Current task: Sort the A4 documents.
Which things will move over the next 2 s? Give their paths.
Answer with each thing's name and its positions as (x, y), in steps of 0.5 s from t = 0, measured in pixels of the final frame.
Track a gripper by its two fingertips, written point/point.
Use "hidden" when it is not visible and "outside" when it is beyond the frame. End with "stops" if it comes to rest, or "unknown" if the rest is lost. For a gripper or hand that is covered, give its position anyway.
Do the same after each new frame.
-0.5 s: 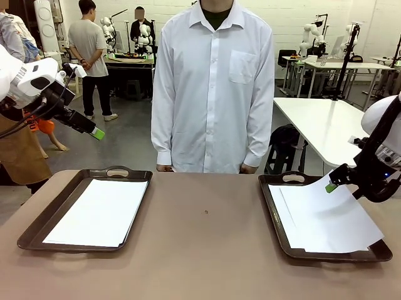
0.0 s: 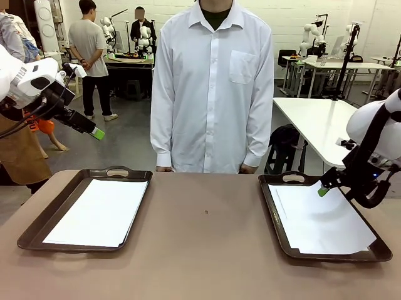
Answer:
white A4 paper sheet: (320, 217) (311, 221) stops
robot's right gripper: (344, 200)/(321, 194) (345, 198)/(321, 193) (353, 195)/(327, 189) stops

